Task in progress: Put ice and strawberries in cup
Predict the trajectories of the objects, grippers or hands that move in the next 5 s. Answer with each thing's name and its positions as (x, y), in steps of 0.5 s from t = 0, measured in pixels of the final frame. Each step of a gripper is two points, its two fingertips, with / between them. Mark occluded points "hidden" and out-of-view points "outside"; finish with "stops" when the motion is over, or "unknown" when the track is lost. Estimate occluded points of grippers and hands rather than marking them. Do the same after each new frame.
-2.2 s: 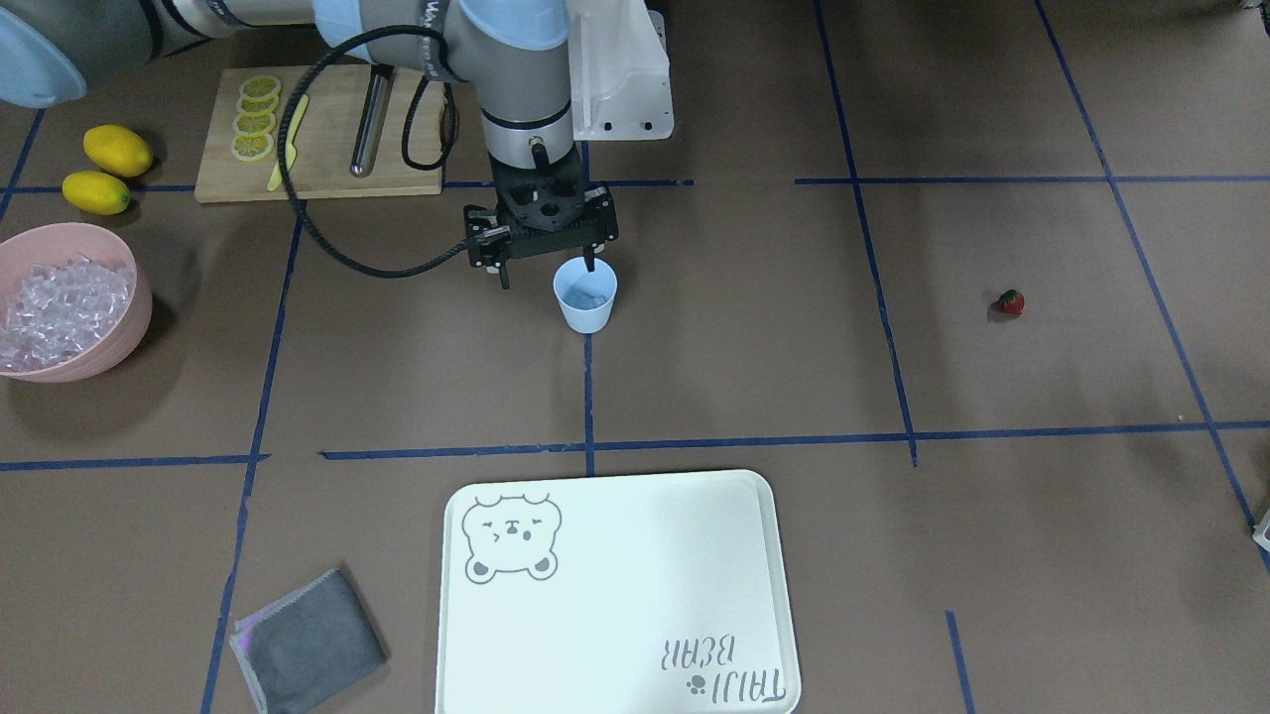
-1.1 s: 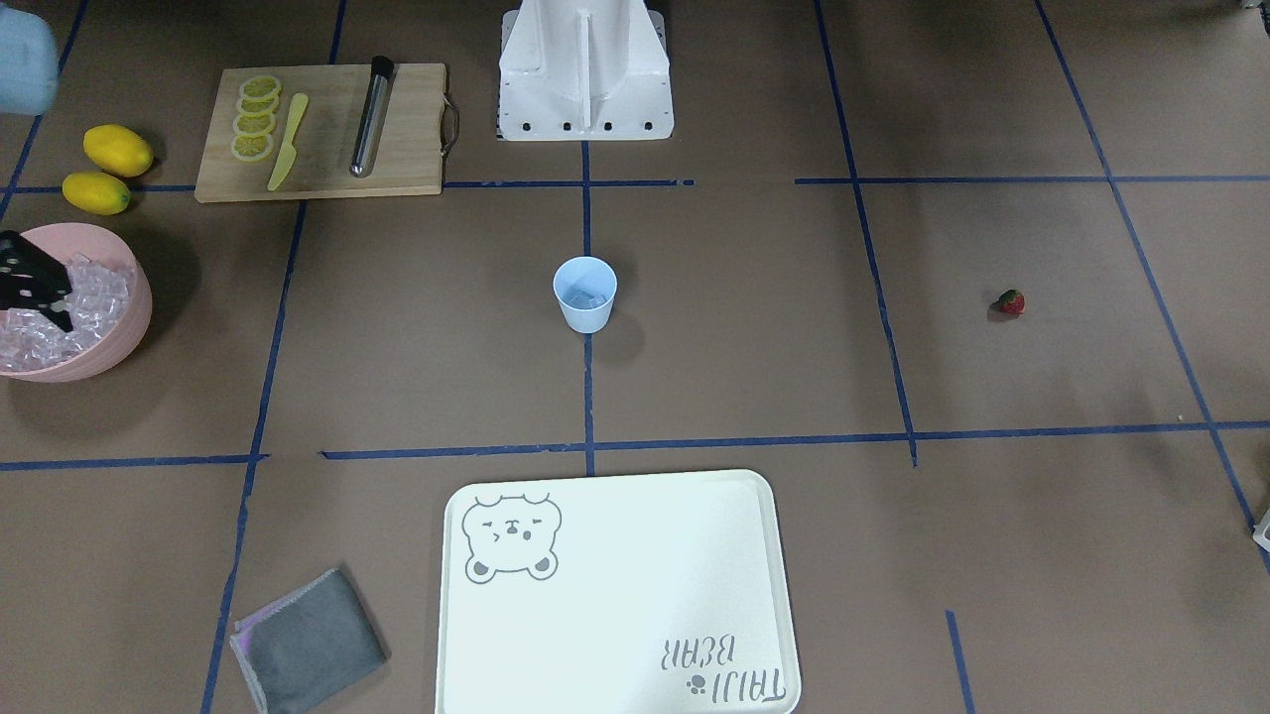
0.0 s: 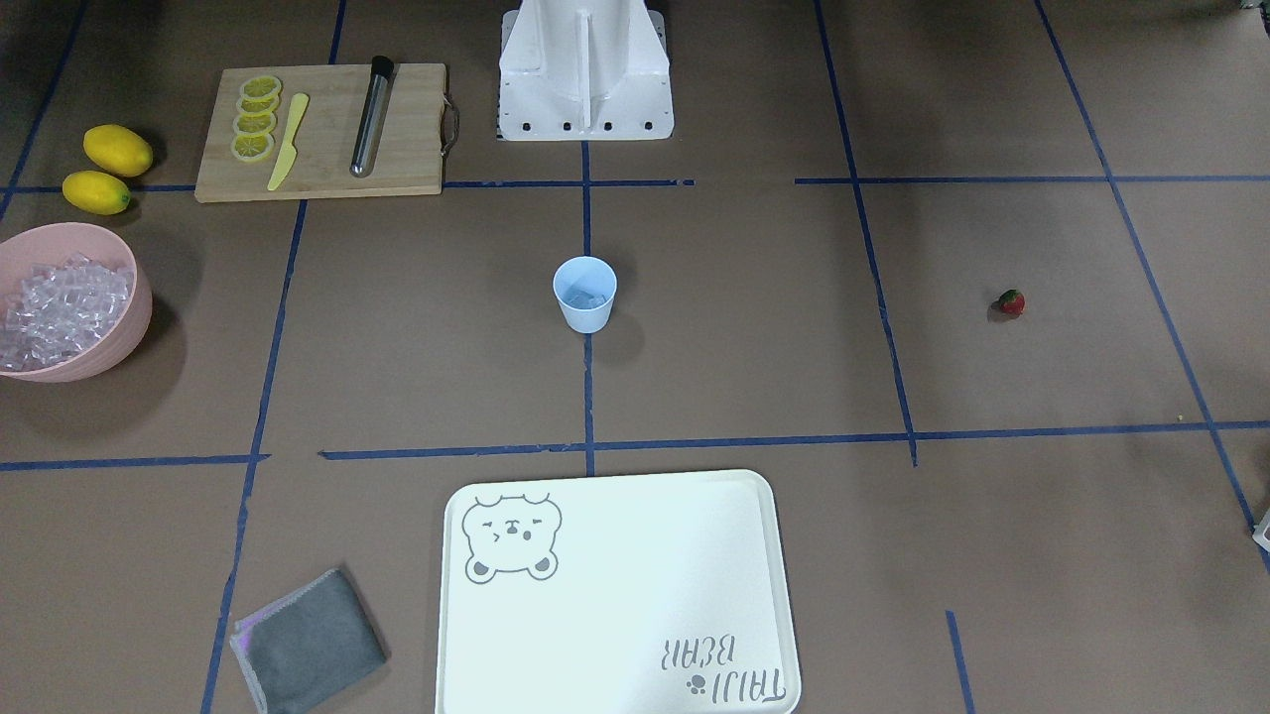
red strawberry: (1010, 303) (1010, 303) (1010, 303) (1010, 303) (1010, 303) (1010, 303) (1010, 303) (1010, 303) (1010, 303) (1004, 278) (1000, 244)
robot's left gripper: outside outside outside/(1222, 265) (1206, 279)/(1132, 271) (1113, 291)/(1044, 288) (1071, 306)/(1007, 304) (1044, 301)/(983, 300) (1032, 300)/(979, 299) (1013, 303)/(991, 303) (1004, 290)/(982, 289) (1004, 248)/(981, 247)

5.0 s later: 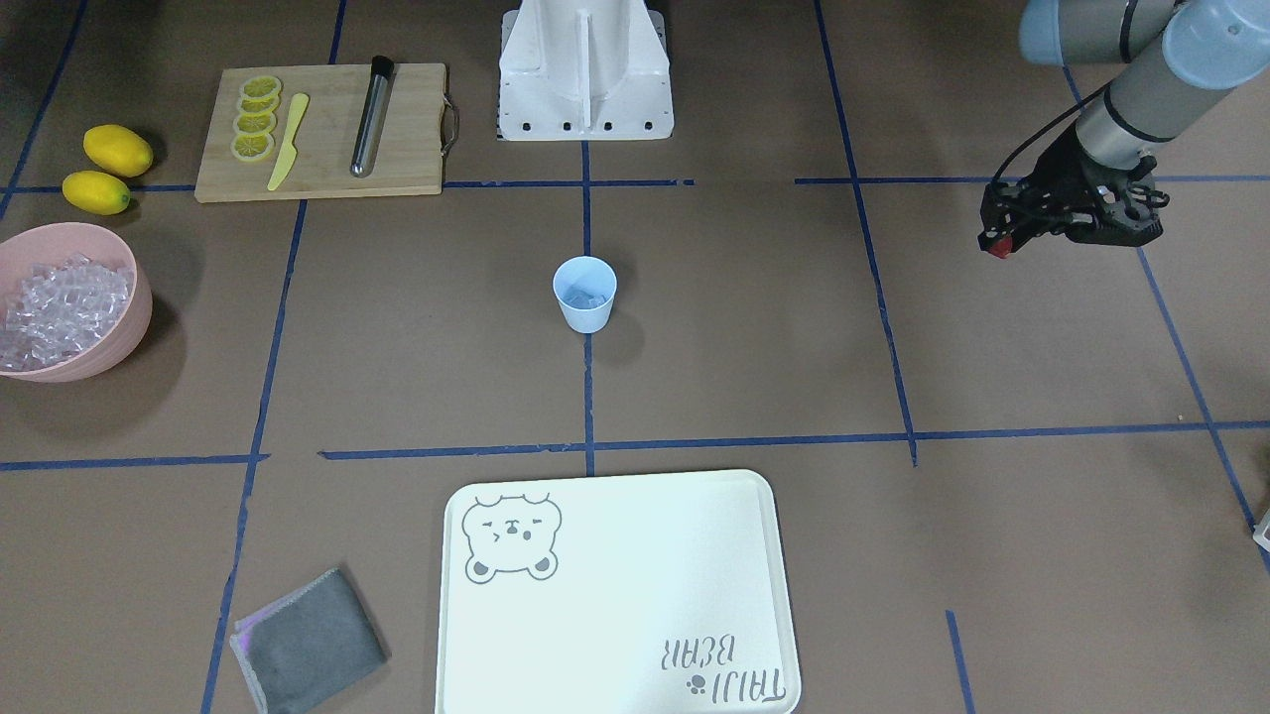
red strawberry: (1000, 244) (960, 221) (892, 211) (768, 224) (678, 241) (641, 263) (604, 285) (589, 296) stops
robot's left gripper: (1005, 247)/(981, 246) (1004, 203)/(977, 200) (894, 210)/(866, 205) (765, 217)/(737, 213) (674, 245)/(647, 243) (622, 266)/(595, 265) (600, 275)/(574, 274) (616, 272)/(549, 267) (661, 277)/(589, 272) (833, 278)/(755, 265) (1032, 286)/(948, 266)

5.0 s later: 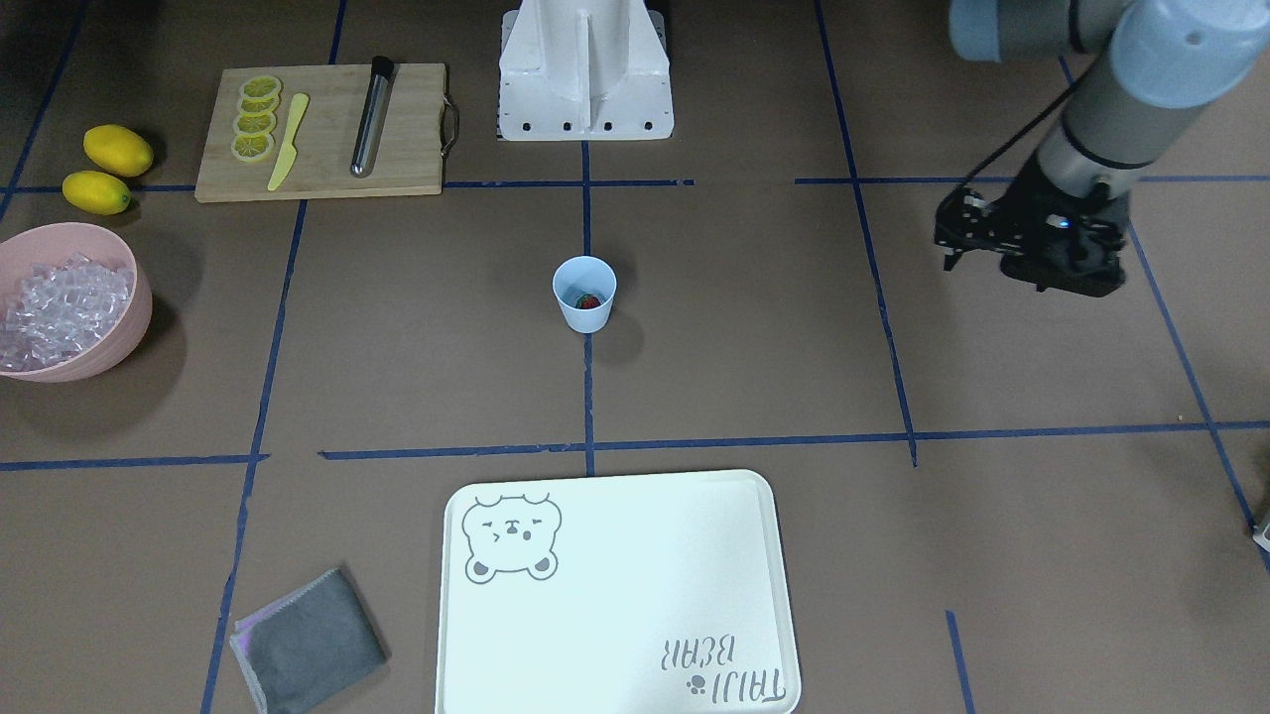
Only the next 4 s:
robot's left gripper: (1034, 286)/(951, 266) (1247, 280)/(1160, 265) outside outside stops

